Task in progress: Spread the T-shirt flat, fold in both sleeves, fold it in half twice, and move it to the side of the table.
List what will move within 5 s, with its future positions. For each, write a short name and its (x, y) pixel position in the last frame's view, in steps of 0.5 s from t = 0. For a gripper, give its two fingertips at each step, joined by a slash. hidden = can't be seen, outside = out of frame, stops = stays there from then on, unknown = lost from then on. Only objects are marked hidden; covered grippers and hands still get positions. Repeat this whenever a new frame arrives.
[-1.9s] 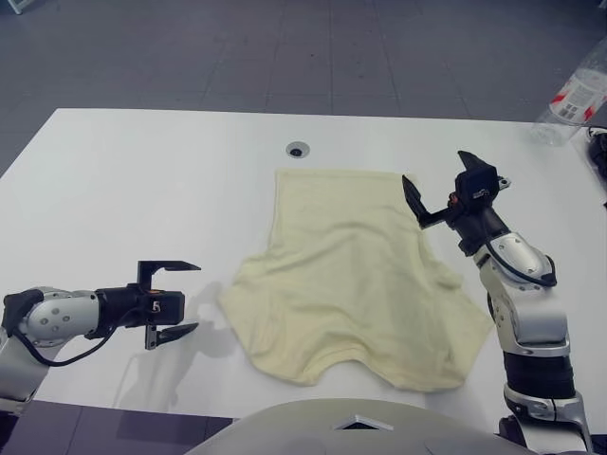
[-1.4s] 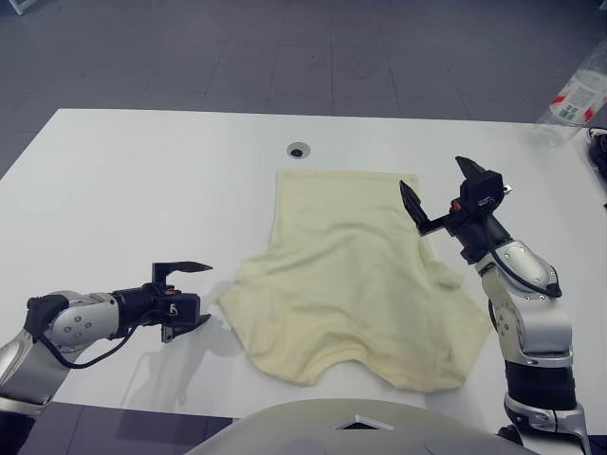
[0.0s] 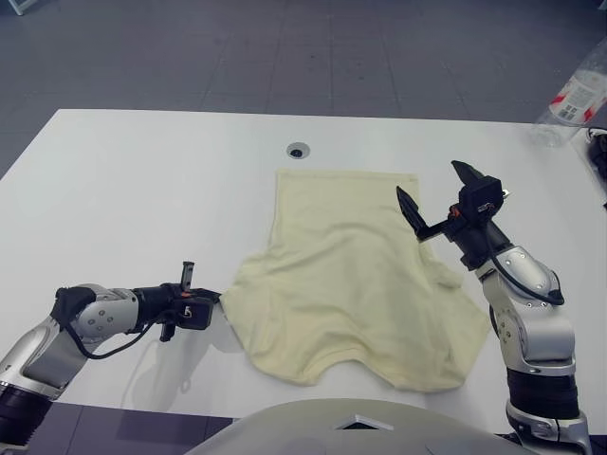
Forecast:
left gripper: (222, 294)/(220, 300) (242, 284)/(241, 287) (233, 280)/(232, 288) (222, 282)/(216, 311) (225, 287)/(220, 305) (227, 293)/(224, 300) (228, 295)/(226, 299) (240, 282)/(237, 286) (271, 275)/(268, 280) (303, 273)/(300, 278) (322, 282)/(319, 286)
right gripper: (451, 161)/(396, 186) (450, 161)/(396, 184) (445, 161)/(391, 185) (445, 161)/(391, 185) (444, 162)/(390, 185) (443, 162)/(389, 186) (441, 163)/(388, 187) (440, 162)/(387, 187) (435, 162)/(382, 187) (430, 161)/(377, 188) (430, 161)/(377, 188)

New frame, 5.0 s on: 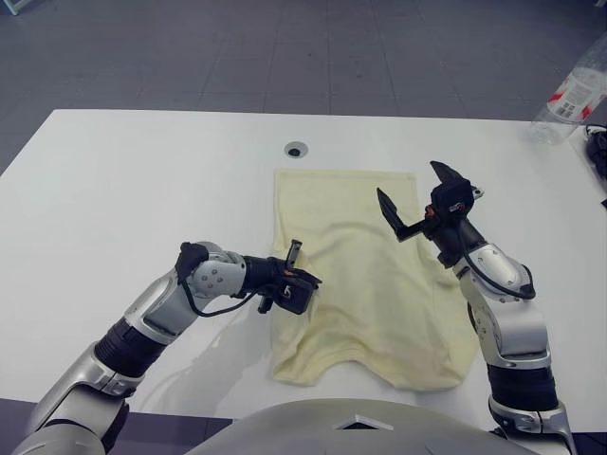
left gripper: (322, 282)/(319, 286) (329, 282)/(325, 287) (337, 268)/(331, 291) (283, 209)/(307, 235) (230, 149)/(284, 178) (231, 152)/(286, 180) (232, 155)/(286, 185) (235, 155)/(288, 187) (234, 155)/(287, 188) (238, 158)/(289, 191) (240, 161)/(289, 195)
right gripper: (430, 161)/(377, 188) (427, 162)/(374, 188) (426, 162)/(374, 188) (462, 200)/(430, 238) (499, 237)/(487, 288) (495, 276)/(496, 324) (483, 297)/(490, 332) (485, 305)/(490, 322) (490, 311)/(492, 318) (476, 294)/(477, 297) (478, 274)/(479, 292)

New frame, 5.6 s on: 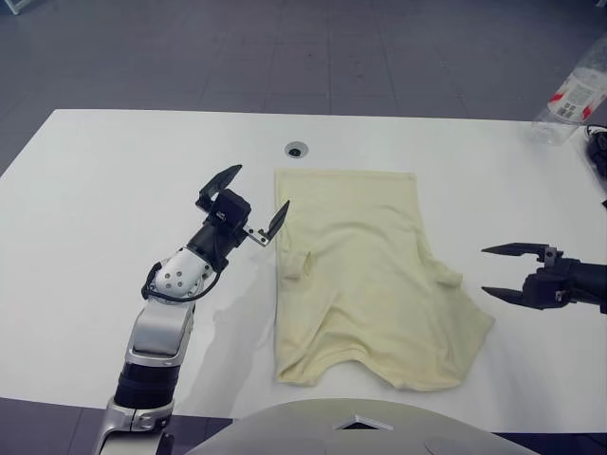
pale yellow T-shirt: (364, 284) (364, 284) (364, 284) (364, 284) (364, 284) (363, 284) (360, 284) (356, 283) stops
left gripper: (242, 165)/(289, 200) (233, 168)/(280, 202) (233, 168)/(280, 203) (233, 168)/(280, 203) (233, 169)/(279, 204) (234, 170)/(280, 206) (240, 171)/(284, 207) (248, 170)/(291, 207) (252, 171)/(295, 208) stops
right gripper: (481, 250)/(482, 287) (486, 280)/(499, 333) (477, 285)/(490, 326) (482, 305)/(491, 326) (484, 318)/(490, 325) (474, 305)/(479, 310) (443, 289)/(449, 295) (404, 302)/(411, 307) (380, 302)/(386, 307) (373, 293)/(377, 303) (387, 247)/(386, 278)

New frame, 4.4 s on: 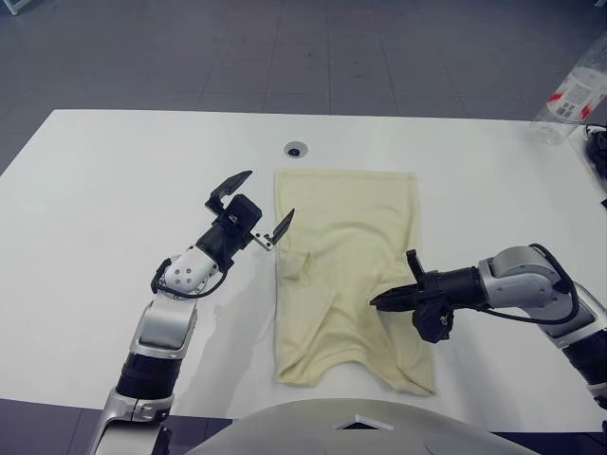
pale yellow T-shirt: (352, 281) (352, 281) (353, 281) (357, 282) (361, 283) (363, 284) (365, 285) (366, 286) (366, 286) (365, 286) (356, 276)
left gripper: (252, 171)/(294, 209) (254, 172)/(295, 210) (258, 174)/(298, 214) (270, 184)/(306, 226) (283, 193)/(314, 238) (298, 235)/(317, 287) (314, 284)/(318, 345) (325, 322)/(318, 390) (317, 318)/(313, 385) (310, 315)/(307, 380) (297, 313)/(293, 377)
right gripper: (370, 302)/(376, 308) (384, 257)/(385, 283) (398, 223)/(394, 266) (409, 236)/(408, 283) (420, 249)/(421, 300) (426, 251)/(424, 305) (430, 250)/(424, 307) (424, 249)/(416, 308) (379, 249)/(374, 305) (333, 248)/(332, 301) (315, 237)/(313, 287)

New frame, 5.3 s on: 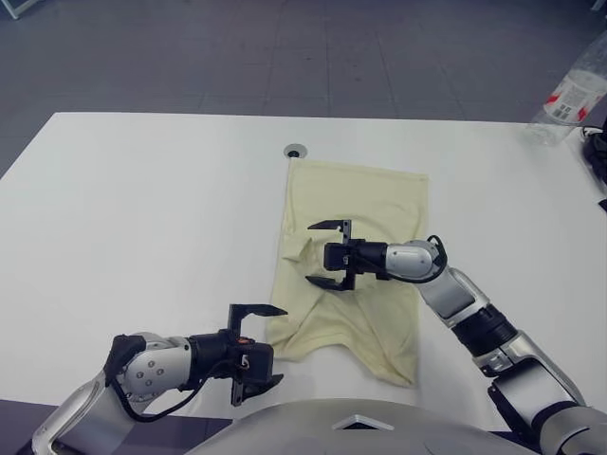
pale yellow T-shirt: (350, 268) (351, 274) (351, 274) (352, 274) (352, 274) (351, 274) (350, 272) (350, 275) (352, 283) (351, 281) (346, 264)
left gripper: (288, 313)/(284, 375) (293, 314)/(285, 360) (295, 325)/(288, 360) (297, 337)/(291, 359) (299, 349)/(295, 358) (298, 349)/(295, 358) (297, 346)/(294, 355) (296, 344)/(293, 353) (297, 343)/(292, 355) (292, 312)/(290, 324) (281, 237)/(283, 246)
right gripper: (307, 228)/(304, 277) (319, 221)/(311, 272) (351, 258)/(346, 314) (383, 295)/(381, 357) (415, 332)/(416, 399) (406, 359)/(408, 397) (400, 363)/(403, 378) (413, 355)/(416, 364) (435, 345)/(438, 355) (441, 314)/(444, 324) (426, 252)/(425, 260)

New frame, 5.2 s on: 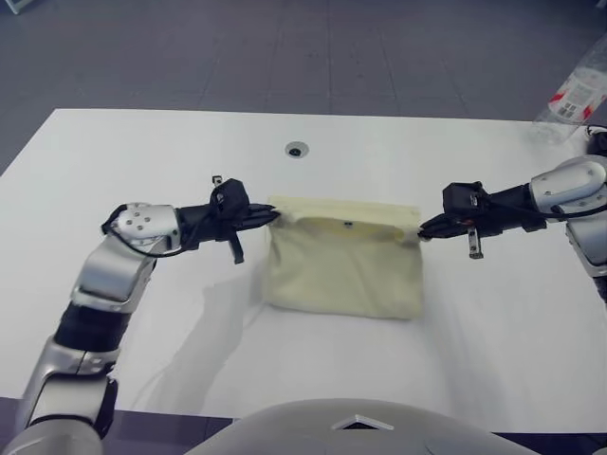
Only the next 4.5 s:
pale yellow T-shirt: (344, 258) (346, 247) (342, 232) (340, 229) (340, 228) (340, 227) (340, 227) (332, 267) (323, 307) (323, 307)
left gripper: (276, 207)/(281, 214) (290, 200)/(294, 206) (292, 176)/(296, 182) (285, 190)/(288, 196) (275, 158)/(289, 174) (262, 126)/(291, 154) (263, 149)/(296, 189) (255, 150)/(288, 192) (248, 151)/(280, 195) (270, 173)/(293, 229)
right gripper: (419, 227)/(417, 234) (416, 207)/(413, 214) (407, 191)/(404, 198) (403, 192)/(400, 198) (419, 172)/(399, 195) (434, 140)/(396, 176) (411, 160)/(385, 198) (376, 224)/(371, 273) (340, 287)/(357, 349) (367, 257)/(371, 322)

